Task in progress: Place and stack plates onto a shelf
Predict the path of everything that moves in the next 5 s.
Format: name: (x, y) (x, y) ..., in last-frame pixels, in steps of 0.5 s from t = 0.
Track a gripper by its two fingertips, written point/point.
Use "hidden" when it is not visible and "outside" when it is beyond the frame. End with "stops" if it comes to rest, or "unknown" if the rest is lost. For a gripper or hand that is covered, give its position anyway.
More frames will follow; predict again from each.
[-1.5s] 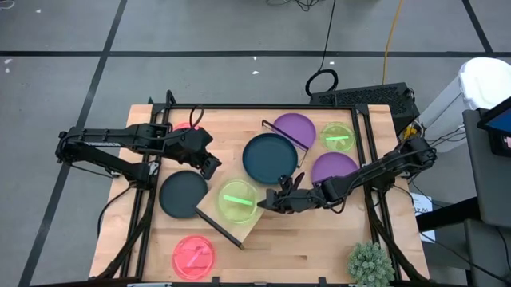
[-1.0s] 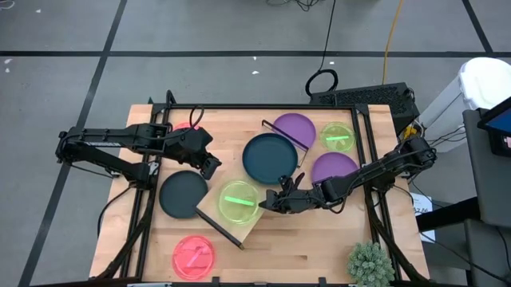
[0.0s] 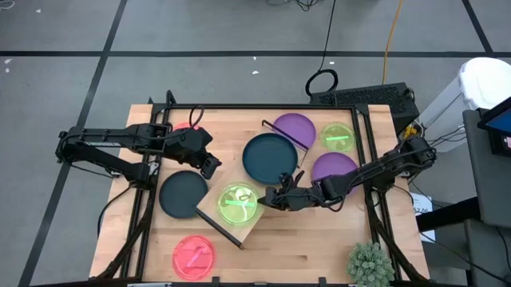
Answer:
robot's left gripper: (218, 161)/(221, 164) (218, 161)/(221, 164) (218, 161)/(221, 164) (218, 153)/(221, 156) (217, 147)/(220, 150) (210, 150)/(214, 153) stops
robot's right gripper: (257, 201)/(259, 201) (257, 200)/(259, 201) (266, 199)/(268, 199) (290, 185)/(292, 185) (308, 165)/(311, 165) (318, 159)/(321, 159) (326, 177)/(329, 178) (327, 189)/(330, 189) (322, 194)/(326, 187) (323, 196)/(326, 184) (322, 200)/(325, 191)

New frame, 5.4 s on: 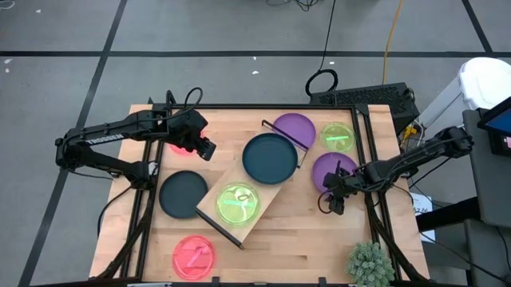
purple plate: (335, 175) (333, 175) (331, 174) (329, 174) (330, 172) (330, 172) (330, 171) (330, 170) (332, 163) (337, 151) (330, 145)
robot's right gripper: (324, 200)/(326, 193) (326, 197)/(326, 195) (323, 197)/(323, 196) (323, 195)/(323, 195) (324, 194)/(324, 194) (324, 195)/(325, 193) (326, 195)/(327, 189) (322, 191)/(322, 191) (326, 181)/(326, 181) (331, 170)/(331, 170) (323, 166)/(323, 166)

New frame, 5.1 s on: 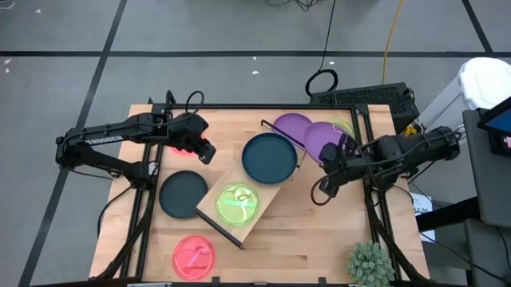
purple plate: (328, 143) (298, 135) (271, 138) (264, 150) (267, 149) (267, 148) (267, 148) (267, 148) (268, 149) (267, 153) (266, 155)
robot's right gripper: (321, 164)/(321, 164) (292, 161)/(292, 161) (270, 163)/(270, 163) (266, 176)/(266, 176) (269, 172)/(269, 172) (271, 172)/(271, 172) stops

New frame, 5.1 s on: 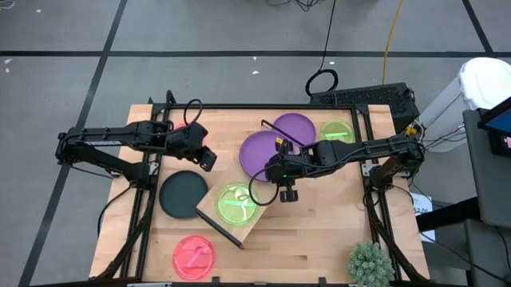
robot's left gripper: (211, 152)/(214, 155) (211, 155)/(214, 158) (211, 155)/(214, 157) (211, 154)/(214, 157) (211, 153)/(214, 156) (211, 153)/(214, 156) (211, 155)/(214, 158) (195, 164)/(198, 167) (185, 163)/(188, 166) (173, 169)/(180, 176) (176, 170)/(182, 177)
robot's right gripper: (272, 176)/(271, 170) (266, 164)/(266, 164) (268, 164)/(268, 164) (276, 152)/(276, 152) (279, 153)/(279, 153) (277, 150)/(277, 150) (289, 143)/(289, 143) (295, 154)/(295, 154) (284, 184)/(284, 184) (286, 192)/(286, 192) (287, 193)/(287, 193)

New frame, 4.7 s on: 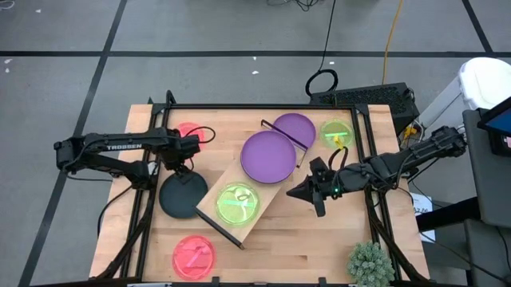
translucent pink plate: (187, 139) (187, 139) (187, 139) (187, 139) (187, 139) (187, 138) (187, 138) (186, 138) (188, 138) (193, 138) (201, 139)
robot's left gripper: (176, 169)/(182, 177) (177, 168)/(183, 175) (191, 154)/(198, 160) (190, 148)/(196, 155) (191, 146)/(197, 153) (190, 142)/(196, 149) (190, 144)/(195, 150) (192, 149)/(194, 151) (193, 152)/(194, 152) (198, 146)/(198, 147) (200, 137)/(200, 137)

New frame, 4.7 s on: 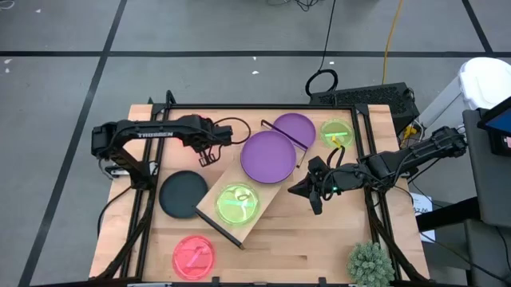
translucent pink plate: (196, 137) (204, 140) (212, 143) (230, 176) (241, 199) (242, 198) (239, 197) (237, 195) (237, 196) stops
robot's left gripper: (200, 142)/(200, 143) (206, 140)/(206, 140) (212, 163)/(212, 163) (224, 203)/(224, 203) (232, 220)/(232, 220) (233, 218)/(233, 218) (230, 217)/(230, 217) (230, 215)/(230, 215) (232, 218)/(232, 218) (231, 215)/(232, 221) (230, 218)/(231, 224)
robot's right gripper: (288, 190)/(288, 190) (288, 190)/(288, 190) (293, 195)/(293, 195) (305, 191)/(305, 191) stops

